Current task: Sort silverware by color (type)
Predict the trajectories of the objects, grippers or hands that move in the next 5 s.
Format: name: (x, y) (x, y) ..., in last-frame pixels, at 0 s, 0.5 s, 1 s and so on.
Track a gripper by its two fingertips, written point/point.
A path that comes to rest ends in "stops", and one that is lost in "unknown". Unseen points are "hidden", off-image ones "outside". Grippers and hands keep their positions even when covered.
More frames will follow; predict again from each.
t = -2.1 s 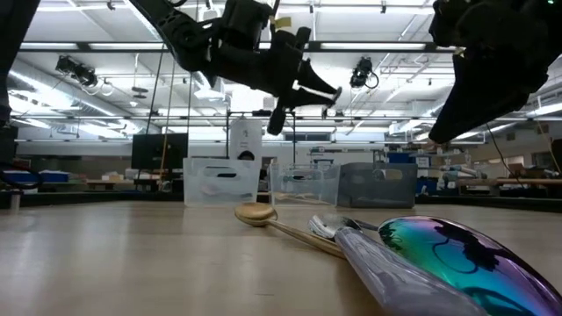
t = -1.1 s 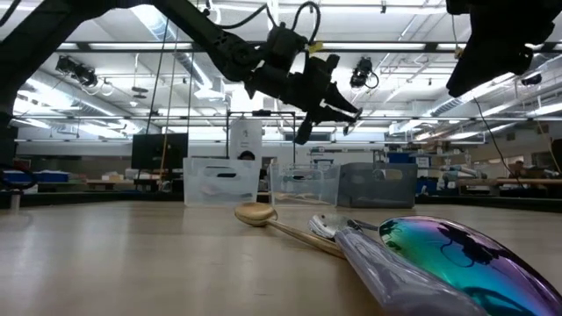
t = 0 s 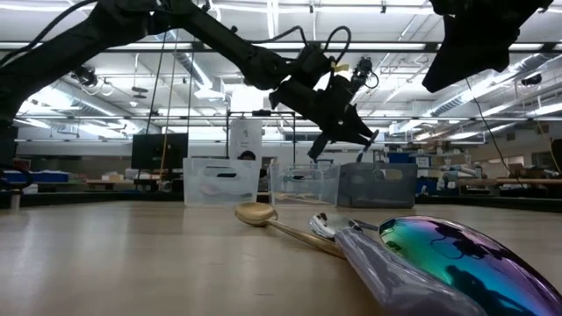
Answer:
small spoon with gray handle: (367, 147) (366, 160) (365, 174) hidden hidden hidden hidden hidden hidden hidden hidden
robot's left gripper: (373, 136)/(370, 140) (367, 158)/(364, 162) (366, 162)/(363, 167) (367, 158)/(361, 167) (364, 132)/(359, 142) (361, 113)/(355, 122) (349, 125)/(341, 132) (340, 126)/(330, 130) (324, 113)/(312, 114) (306, 99)/(289, 98) (278, 126)/(261, 127)
robot's right gripper: (425, 87)/(429, 92) (422, 84)/(426, 89) (420, 83)/(424, 88) (421, 83)/(424, 88) (420, 83)/(424, 88) (425, 84)/(428, 89) (433, 66)/(436, 73) (451, 67)/(454, 77) (473, 65)/(474, 76) stops

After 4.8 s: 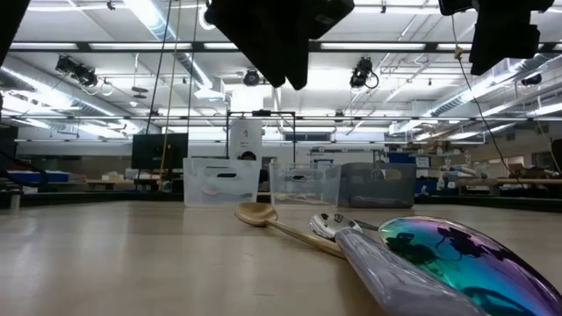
iridescent spoon with teal handle: (458, 261) (458, 261) (458, 261) (458, 261) (458, 261) (459, 261) (460, 261) (461, 261) (463, 261) (465, 260) (463, 249)
robot's left gripper: (299, 88)/(280, 86) (239, 157)/(225, 159) (258, 152)/(245, 155) (290, 178)/(279, 183) (373, 128)/(344, 143) (408, 149)/(370, 171) (420, 179)/(385, 200) (409, 224)/(376, 243) (413, 228)/(380, 247) (391, 242)/(384, 246) (400, 233)/(395, 236)
robot's right gripper: (474, 65)/(476, 76) (464, 64)/(466, 75) (458, 63)/(460, 73) (450, 61)/(451, 71) (448, 61)/(450, 71) (447, 62)/(449, 71) (445, 62)/(446, 71) stops

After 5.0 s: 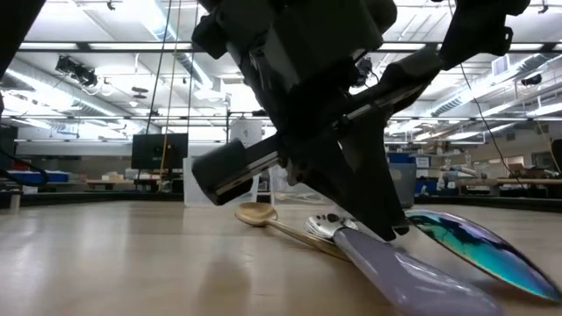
iridescent spoon with teal handle: (463, 249) (448, 112) (400, 39) (343, 11) (344, 0) hidden hidden hidden hidden (341, 0) (312, 4)
robot's left gripper: (400, 233)/(395, 236) (409, 145)/(408, 145) (387, 65)/(387, 65) outside outside outside outside outside outside outside (199, 29)/(188, 29)
robot's right gripper: (442, 61)/(443, 70) (442, 61)/(444, 70) (429, 34)/(428, 44) outside outside outside outside outside outside outside outside

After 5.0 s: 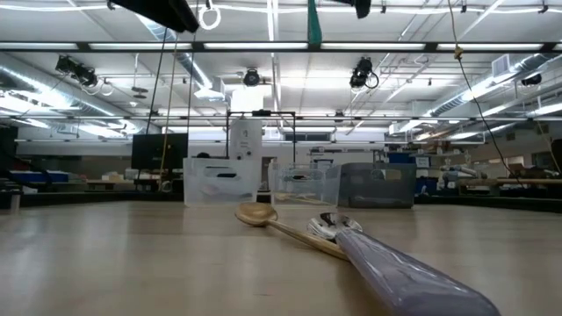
iridescent spoon with teal handle: (312, 4) (304, 14) (288, 13) (265, 25) (245, 40) (247, 57) (249, 73) (250, 88) (242, 94) (228, 121) (227, 138)
silver spoon with lavender handle: (402, 271) (402, 271) (407, 271) (421, 272) (436, 273) stops
robot's left gripper: (199, 29)/(188, 29) (197, 33)/(191, 34) (203, 50)/(200, 51) (192, 54)/(188, 53) (185, 63)/(182, 62) (186, 66)/(184, 65) (194, 77)/(196, 80) (201, 82)/(199, 88) (202, 83)/(202, 88) (199, 88)/(199, 92) (198, 90)/(198, 93)
robot's right gripper: outside (296, 22)/(296, 22) (283, 19)/(283, 19) (257, 29)/(257, 29) (241, 52)/(241, 53) (244, 73)/(244, 73) (249, 86)/(249, 87) (252, 100)/(252, 100) (241, 108)/(241, 108) (228, 136)/(228, 137) (229, 159)/(230, 159)

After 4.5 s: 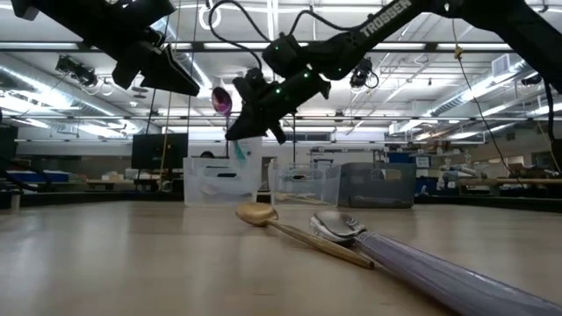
iridescent spoon with teal handle: (228, 121) (227, 138) (226, 154) (225, 175) (226, 193) stops
robot's left gripper: (199, 88)/(199, 92) (198, 90)/(198, 93) (198, 90)/(198, 94) (195, 93)/(195, 97) (193, 96)/(193, 99) (191, 99)/(192, 102) (193, 91)/(193, 92) (182, 81)/(178, 81) (179, 79)/(175, 76) (178, 64)/(170, 58) (183, 74)/(172, 68)
robot's right gripper: (228, 136)/(228, 137) (229, 159)/(230, 159) (232, 162)/(232, 162) (235, 166)/(239, 168) (233, 163)/(237, 166) (238, 126)/(241, 129) (253, 81)/(257, 85) (259, 61)/(262, 67) (258, 33)/(261, 42) (277, 21)/(281, 31) (307, 22)/(312, 34)

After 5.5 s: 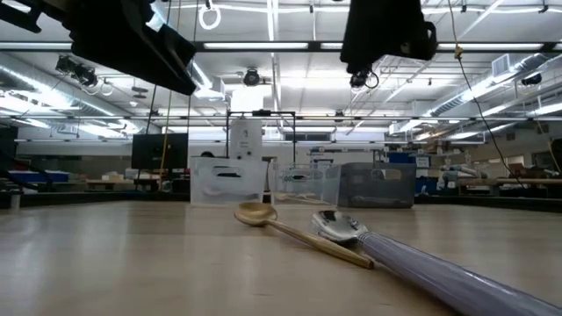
gold spoon: (299, 234) (299, 234) (299, 234) (299, 234) (299, 234) (299, 234) (299, 234) (292, 234) (280, 233) (249, 221) (263, 186)
silver spoon with lavender handle: (436, 273) (436, 273) (436, 273) (436, 273) (436, 273) (436, 273) (436, 273) (440, 263) (448, 248) stops
robot's left gripper: (192, 89)/(178, 83) (226, 101)/(209, 101) (251, 145)/(238, 149) (262, 129)/(247, 129) (287, 162)/(266, 167) (296, 184)/(266, 193) (301, 215)/(271, 223) (278, 238)/(259, 243) (239, 255)/(233, 256) (233, 218)/(228, 220) (255, 187)/(251, 188)
robot's right gripper: (348, 63)/(354, 73) (402, 93)/(405, 102) (458, 115)/(457, 123) (459, 114)/(459, 122) (456, 112)/(457, 120) (443, 112)/(444, 119) (443, 110)/(444, 118) (439, 109)/(440, 117) (439, 109)/(440, 116) (430, 108)/(432, 115) (433, 108)/(434, 115)

